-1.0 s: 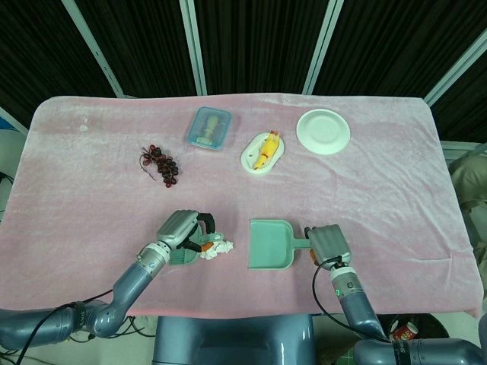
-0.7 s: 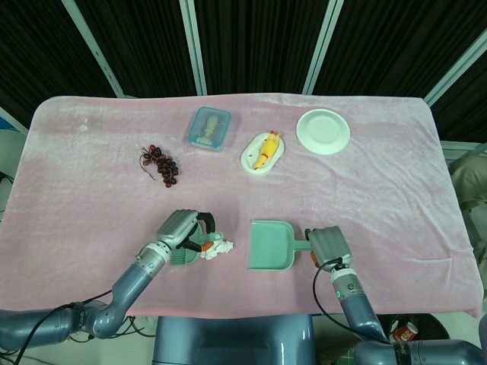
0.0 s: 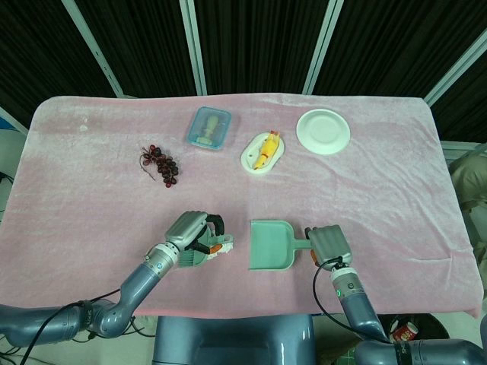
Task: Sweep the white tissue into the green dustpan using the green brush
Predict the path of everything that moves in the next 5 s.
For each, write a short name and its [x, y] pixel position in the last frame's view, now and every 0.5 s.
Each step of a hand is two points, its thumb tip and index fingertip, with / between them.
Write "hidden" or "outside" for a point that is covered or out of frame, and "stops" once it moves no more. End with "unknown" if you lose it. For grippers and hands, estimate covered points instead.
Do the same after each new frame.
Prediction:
green brush: [201, 247] [213, 247] [242, 243] [248, 238] [246, 241] [257, 245] [276, 242] [266, 231] [231, 217] [196, 216] [184, 216]
green dustpan: [281, 245] [282, 244] [282, 243] [282, 244] [282, 245] [284, 244] [285, 244] [286, 244] [284, 245] [285, 248] [289, 250]
crumpled white tissue: [218, 248] hidden hidden [259, 246] [259, 246] [263, 246] [269, 245] [269, 244] [266, 245] [266, 247] [272, 251]
left robot hand: [221, 246]/[222, 233] [234, 246]/[234, 235] [263, 243]/[263, 230] [267, 239]/[268, 226] [265, 242]/[266, 229] [277, 246]/[277, 233] [297, 242]/[297, 230] [283, 233]/[283, 220] [249, 219]/[249, 206] [216, 218]/[216, 205] [204, 219]/[205, 207]
right robot hand: [312, 250]/[307, 235] [314, 250]/[308, 235] [314, 249]/[310, 233] [314, 250]/[310, 235] [314, 251]/[310, 235] [316, 250]/[311, 235] [317, 250]/[312, 235] [318, 249]/[314, 234] [316, 251]/[312, 236] [316, 254]/[312, 238] [322, 260]/[316, 237]

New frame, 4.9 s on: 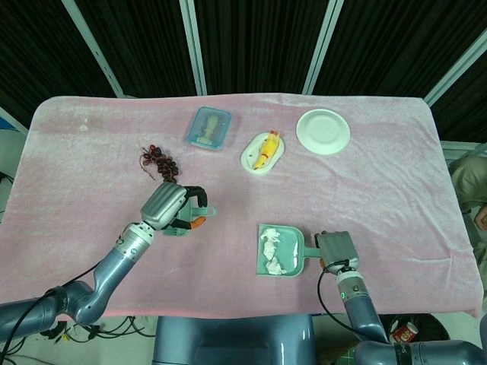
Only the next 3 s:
green brush: [185, 216] [179, 217] [158, 221] [145, 236] [151, 243] stops
left robot hand: [205, 218]/[205, 206] [200, 221]/[201, 209] [182, 229]/[185, 217] [170, 244]/[173, 232] [159, 247]/[173, 211] [123, 250]/[131, 203] [66, 272]/[61, 217]
right robot hand: [321, 259]/[317, 240] [324, 265]/[316, 228] [329, 268]/[320, 222] [330, 267]/[321, 221] [338, 266]/[329, 219] [363, 266]/[357, 215] [408, 276]/[410, 223]

